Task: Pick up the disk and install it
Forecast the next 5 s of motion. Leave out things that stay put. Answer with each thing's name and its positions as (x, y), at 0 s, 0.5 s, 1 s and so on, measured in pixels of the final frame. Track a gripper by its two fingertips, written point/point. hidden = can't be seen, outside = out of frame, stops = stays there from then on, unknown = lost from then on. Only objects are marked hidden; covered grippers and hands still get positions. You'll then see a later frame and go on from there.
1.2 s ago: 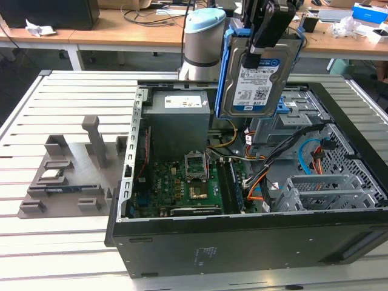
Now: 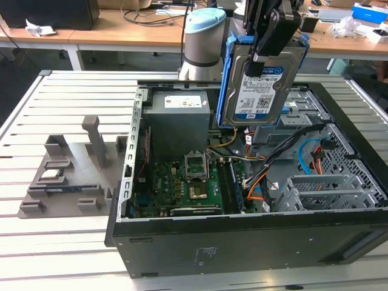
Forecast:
hard disk in blue caddy: (259, 82) (260, 85) (261, 88) (263, 91) (264, 95) (265, 97) (267, 100) (268, 104) (270, 107) (271, 110) (273, 115)
gripper: (250, 67)/(254, 76) (251, 70)/(255, 79) (252, 73)/(256, 83) (253, 76)/(258, 86) (254, 79)/(259, 89) (255, 83)/(260, 93) (256, 85)/(261, 96) (257, 88)/(262, 99) (259, 92)/(264, 103) (260, 95)/(265, 106) (261, 99)/(266, 111)

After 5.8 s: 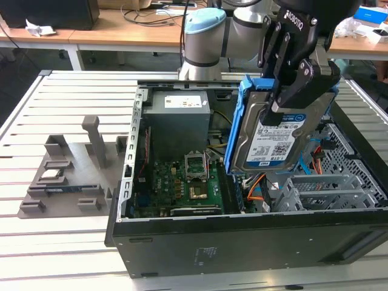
hard disk in blue caddy: (277, 126) (280, 133) (285, 141) (290, 144) (302, 144) (313, 144) (323, 144) (339, 144) (350, 144) (353, 144) (356, 145)
gripper: (266, 110)/(272, 123) (269, 118)/(275, 132) (272, 125)/(279, 140) (280, 127)/(287, 141) (291, 127)/(299, 141) (302, 127)/(311, 141) (311, 127)/(319, 141) (332, 127)/(342, 141) (338, 127)/(349, 141) (346, 127)/(356, 141) (348, 127)/(359, 141)

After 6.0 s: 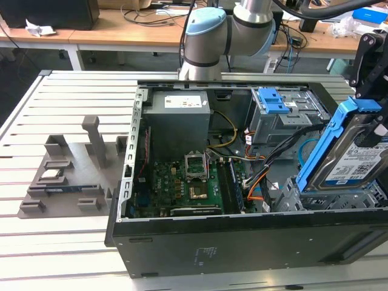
hard disk in blue caddy: (363, 145) (362, 145) (362, 144) (362, 144) (361, 144) (358, 145) (356, 147) (354, 150) (353, 152) (351, 153) (350, 155)
gripper: (349, 127)/(360, 141) (349, 127)/(360, 141) (349, 126)/(359, 141) (349, 126)/(359, 141) (349, 126)/(358, 140) (346, 127)/(355, 141) (343, 129)/(353, 143) (341, 132)/(350, 146) (339, 135)/(348, 149) (338, 137)/(347, 151) (337, 138)/(346, 152)

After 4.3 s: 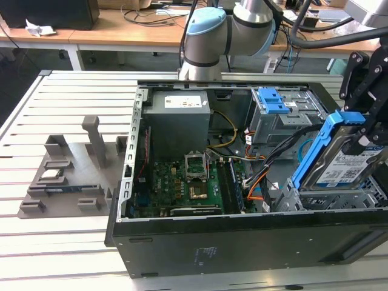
hard disk in blue caddy: (352, 153) (350, 155) (349, 156) (347, 158) (340, 167) (333, 176) (326, 185) (319, 194) (316, 198) stops
gripper: (339, 136)/(348, 150) (338, 137)/(346, 151) (337, 139)/(345, 153) (335, 141)/(344, 155) (334, 143)/(342, 157) (332, 146)/(340, 160) (332, 146)/(340, 160) (331, 144)/(341, 162) (333, 149)/(338, 158) (336, 153)/(336, 154) (336, 153)/(336, 154)

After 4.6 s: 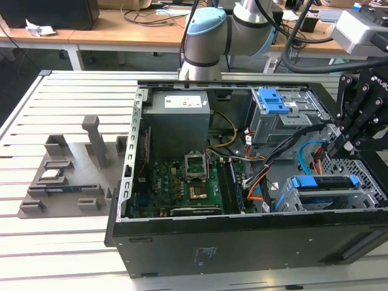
gripper: (336, 153)/(336, 154) (336, 153)/(336, 154) (336, 153)/(336, 154) (342, 153)/(342, 153) (348, 147)/(348, 147) (345, 144)/(345, 144) (339, 141)/(339, 141) (335, 139)/(336, 139) (334, 139)/(334, 139) (333, 138)/(334, 140) (331, 135)/(336, 143)

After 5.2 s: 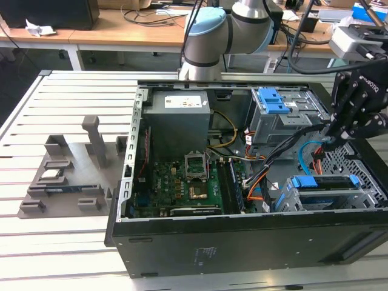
red-orange power cable with black connector: (321, 155) (321, 155) (321, 155) (321, 155) (322, 157) (323, 159) (324, 161) (327, 165) (328, 168) stops
gripper: (331, 135)/(336, 144) (328, 138)/(333, 146) (327, 140)/(332, 149) (327, 141)/(332, 149) (329, 144)/(331, 146) (330, 145)/(331, 148) (336, 156)/(338, 159) (341, 164)/(343, 167) (342, 168)/(343, 171) stops

